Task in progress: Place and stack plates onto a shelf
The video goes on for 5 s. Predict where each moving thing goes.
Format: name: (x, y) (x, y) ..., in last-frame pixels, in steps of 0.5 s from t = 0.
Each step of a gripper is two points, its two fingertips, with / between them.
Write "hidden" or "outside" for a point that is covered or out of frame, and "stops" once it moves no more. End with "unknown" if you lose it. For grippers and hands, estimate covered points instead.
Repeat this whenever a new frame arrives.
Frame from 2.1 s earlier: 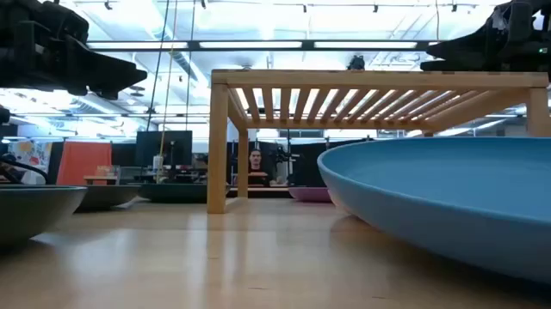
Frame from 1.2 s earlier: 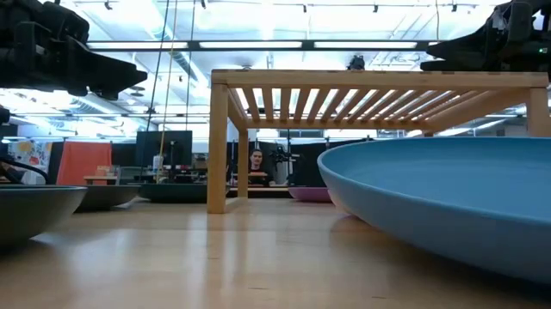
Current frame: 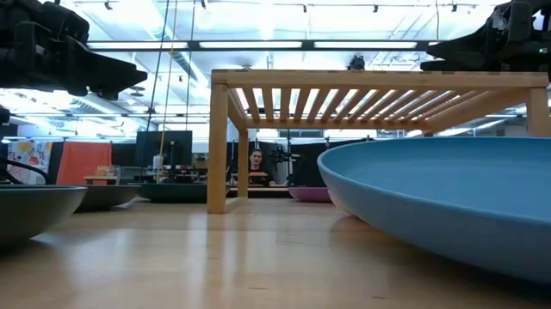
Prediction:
blue plate: (499, 206) (499, 206) (499, 206) (499, 206) (499, 206) (499, 206) (499, 206) (499, 206) (499, 206) (499, 206) (508, 199)
robot's right gripper: (424, 52)/(418, 66) (436, 17)/(424, 40) outside/(434, 6) outside outside outside/(464, 0) outside outside outside outside outside

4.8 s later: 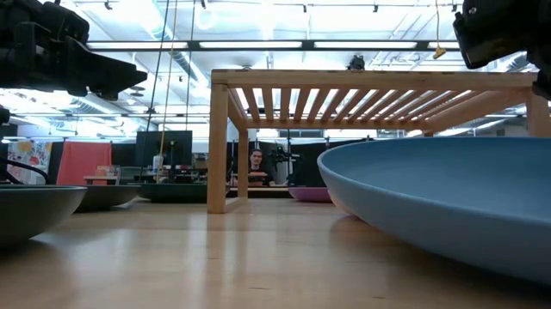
blue plate: (499, 206) (521, 189) (499, 139) (458, 95) (411, 53) (364, 10) (330, 20) (300, 44) (301, 60) (301, 69) (303, 73)
robot's right gripper: outside outside outside (519, 36)/(519, 37) outside (379, 20)/(379, 20) (343, 57)/(343, 57) (341, 75)/(341, 75) (348, 85)/(348, 86) stops

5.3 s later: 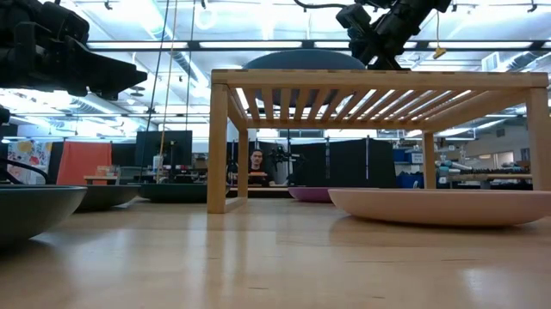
robot's right gripper: (345, 83)/(351, 90) (337, 77)/(346, 88) (327, 73)/(336, 85) (333, 83)/(341, 92) (370, 108)/(378, 113) (368, 152)/(377, 157) (361, 175)/(370, 182) (356, 182)/(365, 188) (354, 185)/(363, 190) (357, 187)/(364, 190) (360, 188)/(361, 189)

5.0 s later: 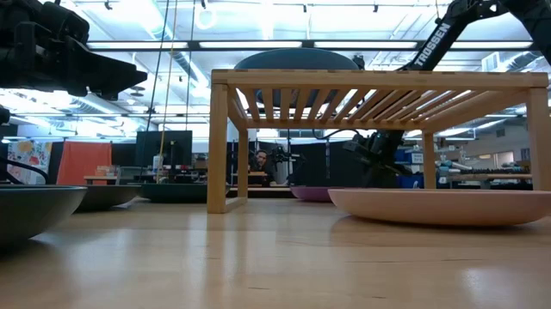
purple plate: (333, 194) (333, 193) (335, 173) (353, 128) (374, 77) (394, 40) (410, 53) (427, 67) (431, 74) (427, 77) (424, 79)
robot's right gripper: (360, 188)/(361, 189) (361, 188)/(361, 188) (362, 173)/(362, 173) (373, 120)/(373, 120) (384, 71)/(384, 71) (422, 64)/(422, 64) (442, 66)/(442, 66) (469, 82)/(469, 82) (448, 88)/(448, 88) (445, 90)/(447, 91) (444, 89)/(448, 92)

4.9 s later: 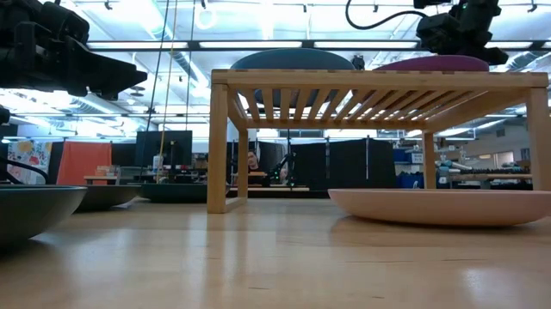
robot's left gripper: (146, 76)/(135, 70) (146, 76)/(135, 70) (147, 68)/(139, 60) (155, 64)/(157, 54) (164, 105)/(172, 101) (159, 149)/(169, 147) (150, 173)/(161, 171) (145, 188)/(155, 188) (146, 190)/(153, 189) (150, 189)/(151, 189) (159, 184)/(159, 184)

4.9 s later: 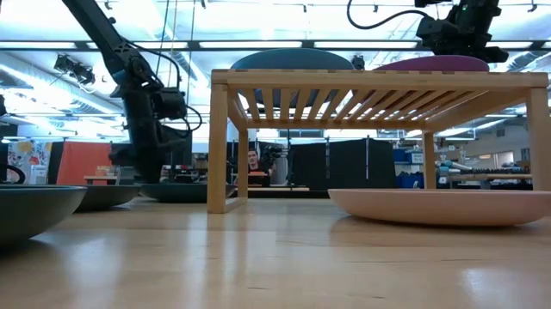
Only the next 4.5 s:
dark green plate: (185, 192) (204, 169) (227, 133) (257, 106) (268, 101) (272, 99) (273, 97) (274, 95) stops
robot's left gripper: (156, 187)/(156, 187) (178, 155)/(178, 155) (196, 128)/(196, 128) (225, 104)/(225, 104) (233, 98)/(233, 98) (233, 98)/(233, 98) (236, 97)/(236, 97) (238, 95)/(238, 95) (239, 94)/(241, 93) (237, 95)/(244, 90)
robot's right gripper: (441, 90)/(450, 93) (441, 90)/(450, 93) (412, 82)/(420, 86) (360, 51)/(368, 57) (317, 54)/(324, 60) (297, 69)/(304, 75) (302, 73)/(310, 78) (305, 75)/(308, 77) (308, 77)/(309, 77) (314, 80)/(314, 80)

